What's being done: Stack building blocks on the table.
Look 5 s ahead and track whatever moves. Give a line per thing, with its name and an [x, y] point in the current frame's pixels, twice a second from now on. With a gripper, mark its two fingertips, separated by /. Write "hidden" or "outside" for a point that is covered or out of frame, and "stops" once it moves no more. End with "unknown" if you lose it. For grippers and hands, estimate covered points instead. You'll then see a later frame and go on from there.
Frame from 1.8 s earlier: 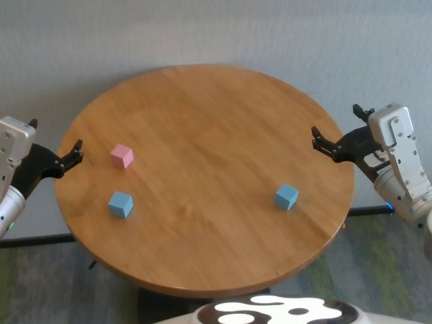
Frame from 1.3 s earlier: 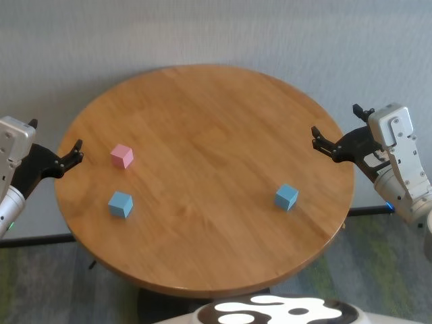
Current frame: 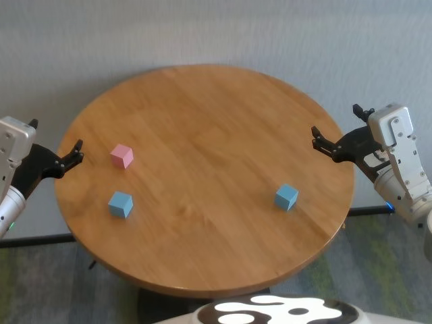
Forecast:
left gripper: [36, 121]/[81, 141] [36, 121]/[81, 141] [47, 121]/[92, 141] [59, 121]/[103, 141] [74, 133]/[117, 151] [91, 153]/[133, 168] [104, 169]/[145, 182] [104, 180]/[144, 194] [101, 180]/[140, 196] [92, 175]/[133, 190] [96, 179]/[136, 194]

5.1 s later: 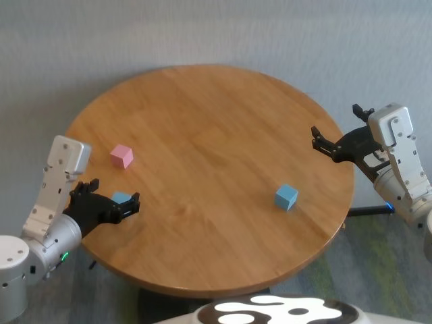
blue cube: [121, 205] [121, 205] [121, 205] [121, 205] [119, 204] [118, 200] [120, 195] [122, 191] [144, 190] [171, 190] [190, 191]
left gripper: [97, 180]/[137, 194] [95, 184]/[135, 198] [93, 188]/[133, 202] [92, 190]/[132, 204] [96, 191]/[129, 203] [101, 189]/[128, 200] [107, 185]/[130, 196] [113, 182]/[131, 193] [138, 180]/[152, 194] [167, 178]/[178, 195] [188, 178]/[196, 197]

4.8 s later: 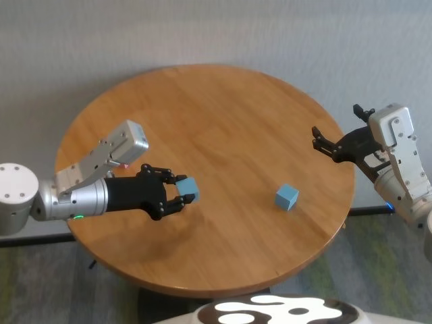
blue cube: [188, 190] [194, 192] [201, 195] [205, 198] [204, 203] [204, 207] stops
left gripper: [185, 178]/[193, 196] [192, 180]/[200, 198] [199, 182]/[207, 200] [203, 186]/[211, 203] [202, 190]/[210, 208] [202, 194]/[210, 212] [202, 194]/[211, 213] [198, 185]/[212, 212] [187, 158]/[208, 190] [142, 115]/[175, 144] [114, 103]/[153, 130]

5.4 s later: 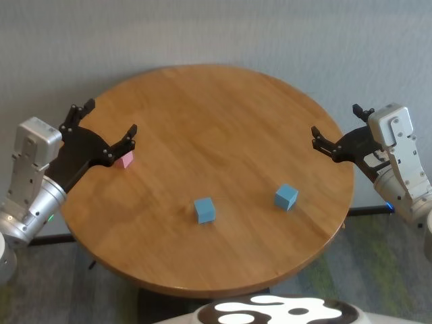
right gripper: [314, 128]/[355, 106] [300, 154]/[336, 130] [307, 181]/[339, 156] [296, 195]/[324, 168] [286, 202]/[313, 176] [278, 209]/[304, 183] [274, 205]/[301, 181] [271, 204]/[298, 181] [268, 206]/[296, 182] [269, 206]/[295, 184] [271, 204]/[293, 185]

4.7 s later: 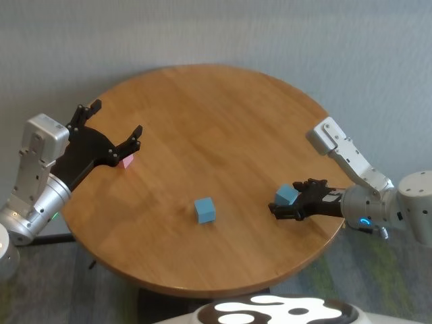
blue cube: [286, 197] [286, 197] [286, 197] [281, 190] [266, 187] [248, 192] [230, 198] [216, 200] [208, 200] [205, 199] [205, 199]
right gripper: [270, 205]/[294, 184] [272, 203]/[293, 186] [275, 201]/[291, 188] [271, 193]/[286, 181] [256, 190]/[271, 178] [237, 196]/[253, 184] [220, 202]/[236, 190] [206, 204]/[221, 191] [198, 204]/[214, 192] [194, 202]/[211, 190] [194, 202]/[210, 190]

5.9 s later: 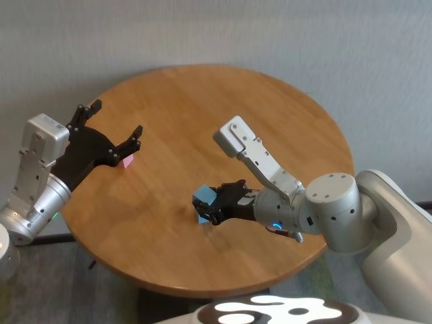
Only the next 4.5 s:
right gripper: [194, 201]/[210, 189] [191, 205]/[212, 187] [188, 209]/[215, 184] [199, 178]/[230, 155] [209, 147]/[245, 125] [220, 123]/[259, 102] [228, 125]/[267, 101] stops

